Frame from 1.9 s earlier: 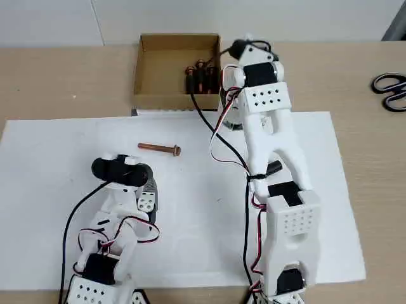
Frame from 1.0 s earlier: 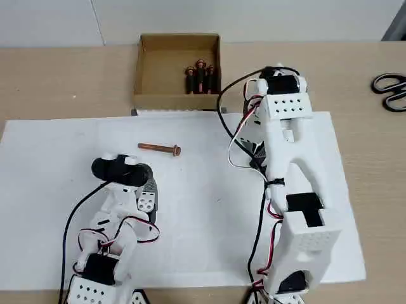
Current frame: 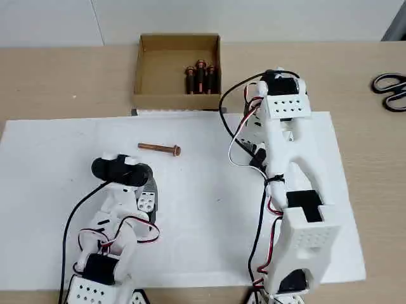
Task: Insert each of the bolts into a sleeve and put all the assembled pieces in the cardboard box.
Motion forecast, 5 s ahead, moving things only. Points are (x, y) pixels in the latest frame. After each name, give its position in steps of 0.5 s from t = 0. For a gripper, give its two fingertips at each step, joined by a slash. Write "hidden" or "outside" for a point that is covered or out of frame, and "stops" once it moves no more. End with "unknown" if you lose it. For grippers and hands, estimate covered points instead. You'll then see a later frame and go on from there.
black cylindrical sleeve: (259, 158) (259, 158) (256, 157) (252, 151) (275, 162) (298, 173) (298, 179) stops
left gripper: (143, 166)/(148, 167) (140, 164)/(145, 165) (140, 164)/(145, 165) (139, 164)/(145, 165) (138, 156)/(145, 158) (137, 148)/(145, 150) (130, 185)/(134, 193) (131, 195)/(135, 210) (133, 196)/(138, 212) stops
right gripper: (251, 161)/(272, 156) (248, 158)/(271, 158) (248, 156)/(264, 156) (244, 149)/(261, 150) (267, 159)/(284, 161) (290, 168)/(306, 173) (289, 174)/(306, 179) stops

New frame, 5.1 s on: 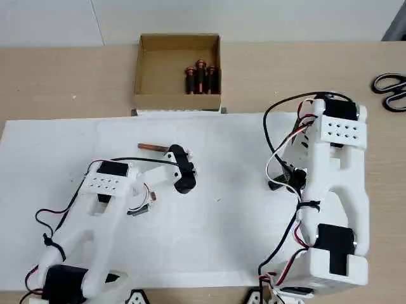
copper flange bolt: (135, 201) (134, 198) hidden hidden (139, 161) (155, 168) (166, 174) (176, 182) (181, 191) (187, 201) (190, 205)
black cylindrical sleeve: (298, 179) (296, 176) hidden hidden (233, 208) (212, 206) (201, 209) (195, 210) hidden hidden hidden
left gripper: (134, 197)/(138, 210) (134, 194)/(137, 203) (133, 178)/(139, 184) (133, 163)/(141, 166) (137, 154)/(146, 154) (146, 160)/(157, 157) (157, 164)/(169, 162) (167, 171)/(179, 170) (174, 182)/(186, 182) (180, 193)/(192, 193) (183, 196)/(195, 197)
right gripper: (289, 174)/(306, 179) (287, 171)/(305, 176) (266, 175)/(284, 175) (244, 192)/(261, 187) (225, 212)/(241, 203) (209, 213)/(222, 202) (198, 216)/(211, 204) (192, 217)/(205, 205) stops

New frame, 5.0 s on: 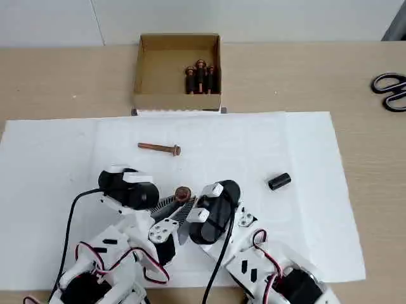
copper flange bolt: (190, 205) (199, 210) (199, 210) (222, 187) (225, 150) (209, 92) hidden hidden (175, 90) (165, 91) (163, 96)
black cylindrical sleeve: hidden (199, 210) (199, 210) (221, 190) (225, 153) (209, 93) hidden hidden hidden hidden (171, 97)
left gripper: (183, 196)/(195, 197) (180, 194)/(202, 220) (148, 175)/(157, 177) (145, 168)/(151, 170) (144, 167)/(150, 169) stops
right gripper: (191, 216)/(204, 204) (193, 215)/(207, 203) (193, 215)/(207, 203) (214, 192)/(230, 183) (216, 155)/(233, 147) (202, 98)/(218, 91) (186, 93)/(201, 86) (176, 92)/(190, 84) (171, 98)/(189, 86) (175, 99)/(197, 86) (197, 102)/(216, 93)

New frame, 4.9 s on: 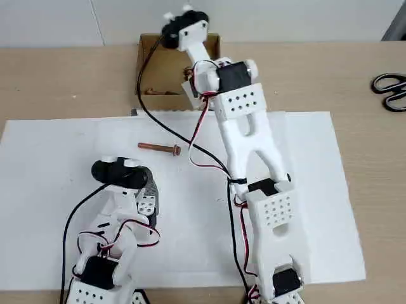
right gripper: (192, 96)/(211, 87) (214, 123)/(233, 115) (236, 150)/(255, 143) (258, 177)/(277, 171) (271, 168)/(288, 164) (278, 165)/(293, 162) (276, 172)/(291, 168) (274, 179)/(289, 173) (273, 180)/(289, 174) (273, 181)/(289, 174) (278, 177)/(295, 175)

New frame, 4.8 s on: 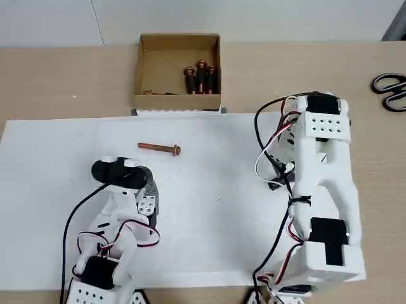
black cylindrical sleeve: (279, 181) (279, 181) (279, 181) (277, 181) (276, 181) (276, 178) (276, 170) (280, 176) (294, 194) (300, 195) (306, 195)
left gripper: (141, 167)/(148, 168) (141, 167)/(148, 168) (141, 167)/(148, 168) (141, 167)/(148, 168) (141, 167)/(148, 168) (141, 167)/(148, 168) (141, 166)/(147, 168) (140, 168)/(146, 170) (142, 167)/(150, 169) (138, 151)/(146, 158) (140, 142)/(145, 157)
right gripper: (280, 178)/(295, 175) (276, 176)/(295, 176) (271, 175)/(292, 178) (268, 175)/(287, 180) (268, 175)/(284, 181) (268, 173)/(284, 179) (268, 165)/(285, 171) (271, 171)/(288, 176) (285, 189)/(302, 195) (292, 189)/(309, 196) (298, 189)/(314, 196)

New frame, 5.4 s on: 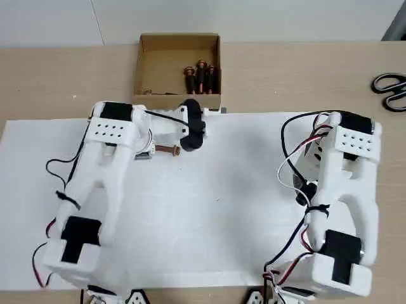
copper flange bolt: (159, 149) (159, 149) (160, 147) (162, 145) (160, 141) (154, 134) (148, 127) (166, 123) (177, 129) (181, 140) (183, 149)
black cylindrical sleeve: (306, 195) (303, 204) (300, 206) (298, 205) (286, 203) (259, 198) (232, 193) (212, 192) (205, 192) stops
left gripper: (143, 142)/(145, 157) (157, 143)/(157, 157) (162, 143)/(162, 153) (164, 141)/(163, 150) (161, 136)/(162, 143) (153, 126)/(158, 130) (144, 116)/(153, 117) (161, 111)/(173, 111) (171, 117)/(183, 116) (172, 128)/(184, 126) (173, 137)/(184, 134)
right gripper: (298, 189)/(314, 196) (294, 199)/(311, 206) (292, 201)/(308, 208) (290, 200)/(306, 207) (278, 200)/(294, 204) (250, 198)/(267, 196) (222, 197)/(240, 189) (203, 197)/(220, 187) (196, 196)/(213, 186) stops

